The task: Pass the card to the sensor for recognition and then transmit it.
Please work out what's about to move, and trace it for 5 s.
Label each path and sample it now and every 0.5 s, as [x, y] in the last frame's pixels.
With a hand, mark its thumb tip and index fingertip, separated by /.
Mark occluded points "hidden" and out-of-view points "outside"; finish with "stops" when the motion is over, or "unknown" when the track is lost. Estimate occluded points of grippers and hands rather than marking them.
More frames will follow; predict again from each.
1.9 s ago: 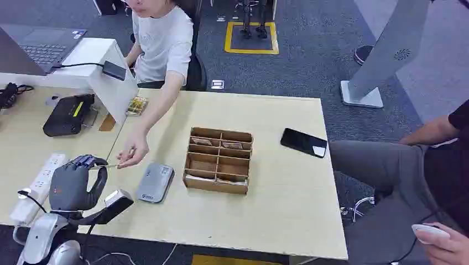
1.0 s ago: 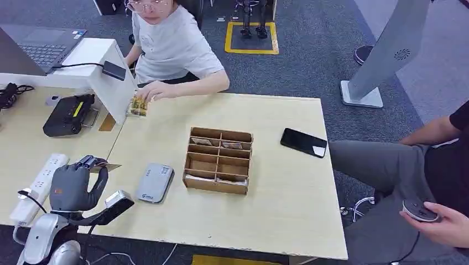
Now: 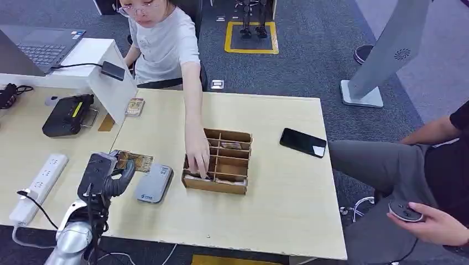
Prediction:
yellow printed card: [135, 161] [136, 161] [136, 165] [140, 172] [144, 180] [149, 187] [150, 188] [150, 189] [150, 190] [150, 191] [147, 176]
gray card reader: [155, 183] [155, 183] [155, 183] [155, 183] [155, 183] [156, 186] [158, 187] [159, 188] [160, 189] [160, 189] [163, 191]
white round handheld device: [405, 212] [388, 215] [383, 218] [377, 215] [371, 213] [369, 210] [367, 211] [367, 212] [368, 211] [415, 193] [453, 176]
robot hand: [130, 163]/[122, 154] [132, 163]/[122, 154] [134, 165]/[127, 159] [137, 173]/[131, 166] [141, 180]/[135, 173] [145, 187]/[139, 180] [147, 188]/[141, 181] [148, 189]/[141, 182] [146, 188]/[138, 182] [144, 189]/[137, 182] [143, 177]/[134, 172]
middle human hand: [207, 169]/[204, 177] [184, 136]/[175, 143] [152, 121]/[149, 127] [152, 125]/[149, 132] [151, 130]/[149, 138] [149, 132]/[149, 141] [151, 131]/[153, 143] stops
human hand on the left: outside outside [135, 64]/[129, 69] [135, 64]/[128, 67] [134, 63]/[127, 65] [134, 63]/[127, 64] [134, 63]/[127, 64] [134, 64]/[128, 65] [135, 64]/[128, 66] [135, 62]/[128, 65] [134, 25]/[125, 25]
human hand on the right: [410, 204]/[388, 214] [391, 209]/[372, 220] [385, 212]/[368, 224] [380, 211]/[364, 223] [374, 210]/[359, 221] [371, 207]/[357, 218] [369, 209]/[355, 220] [367, 210]/[354, 221] [370, 208]/[356, 219] [420, 185]/[396, 190] [458, 176]/[436, 173]

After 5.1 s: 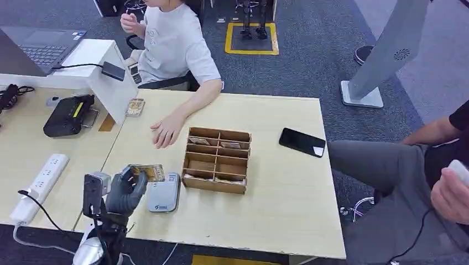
yellow printed card: [147, 173] [129, 148] [111, 123] [111, 113] [125, 109] [139, 104] [135, 104] stops
white round handheld device: [460, 173] [422, 167] [384, 161] [371, 156] [392, 167] [437, 168] [437, 163] [404, 165] [388, 169] [381, 177] [379, 182]
robot hand: [143, 174]/[133, 169] [123, 151]/[116, 144] [104, 127]/[98, 120] [108, 117]/[106, 110] [123, 118]/[122, 97] [150, 145]/[140, 103] [192, 208]/[205, 173] [207, 224]/[229, 188] [211, 220]/[230, 182] [207, 212]/[221, 173] [198, 204]/[208, 163]
middle human hand: [152, 128]/[154, 143] [143, 112]/[142, 127] [135, 96]/[131, 111] [126, 103]/[123, 112] [131, 108]/[127, 112] [143, 104]/[143, 109] [134, 101]/[130, 109] [132, 100]/[126, 107] [132, 103]/[127, 111] stops
human hand on the left: [134, 16]/[124, 15] [138, 11]/[130, 9] [143, 6]/[135, 3] [145, 2]/[139, 0] [143, 2]/[137, 0] [144, 2]/[137, 0] [143, 1]/[135, 0] [140, 2]/[133, 0] [139, 3]/[132, 0] [140, 6]/[132, 1] [142, 6]/[135, 1]
human hand on the right: [464, 176]/[444, 171] [427, 170]/[407, 164] [391, 163]/[371, 158] [379, 159]/[357, 153] [401, 169]/[377, 163] [446, 169]/[423, 162] [445, 163]/[424, 157] [411, 165]/[392, 161] [394, 170]/[375, 166] [389, 177]/[368, 175] [386, 182]/[365, 180]

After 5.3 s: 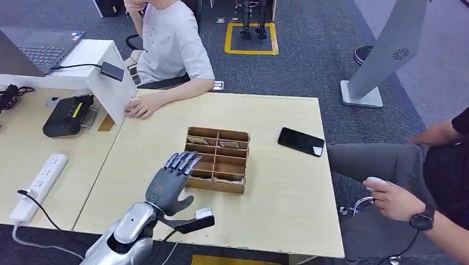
white round handheld device: [378, 184] [378, 184] [372, 182] [369, 183] [370, 180] [368, 182] [367, 182] [366, 183] [368, 187] [370, 186] [431, 165]
robot hand: [192, 198]/[200, 157] [193, 201]/[200, 160] [195, 204]/[203, 162] [196, 207]/[202, 165] [196, 206]/[201, 164] [199, 202]/[202, 160] [198, 200]/[201, 158] [198, 198]/[200, 156] [195, 198]/[199, 157] [191, 185]/[195, 177] [194, 177]/[197, 170]
human hand on the left: [144, 6]/[136, 1] [140, 7]/[133, 2] [140, 7]/[133, 2] [139, 7]/[133, 2] [116, 45]/[111, 42] [132, 71]/[128, 75] stops
human hand on the right: [385, 184]/[363, 182] [385, 182]/[363, 182] [380, 182]/[359, 180] [376, 180]/[355, 182] [376, 177]/[356, 178] [375, 179]/[354, 179] [375, 180]/[354, 180] [374, 182]/[353, 182] [374, 184]/[356, 186] [374, 182]/[358, 185] [433, 163]/[422, 163]

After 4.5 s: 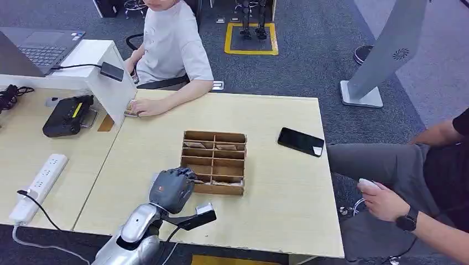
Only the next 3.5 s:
yellow printed card: [196, 181] [199, 180] [196, 174] [176, 154] [151, 134] [139, 129] [126, 124] [119, 121]
white round handheld device: [370, 186] [431, 165] [455, 161] [419, 182] [395, 203] [403, 219] [411, 235] [415, 245]
robot hand: [191, 185]/[195, 177] [194, 177]/[197, 170] [187, 166]/[192, 160] [164, 146]/[170, 141] [143, 128]/[146, 121] [133, 124]/[134, 116] [123, 120]/[122, 110] [117, 117]/[115, 107]
middle human hand: [133, 103]/[131, 110] [132, 104]/[128, 111] [131, 104]/[126, 111] [134, 105]/[128, 113] [136, 109]/[131, 119] [134, 116]/[129, 124] [131, 124]/[127, 130] [130, 128]/[125, 133]
human hand on the right: [374, 182]/[358, 185] [433, 163]/[422, 163] [460, 160]/[445, 157] [429, 180]/[404, 180] [402, 197]/[382, 205] [405, 211]/[390, 222] [407, 224]/[398, 239] [408, 233]/[403, 249]

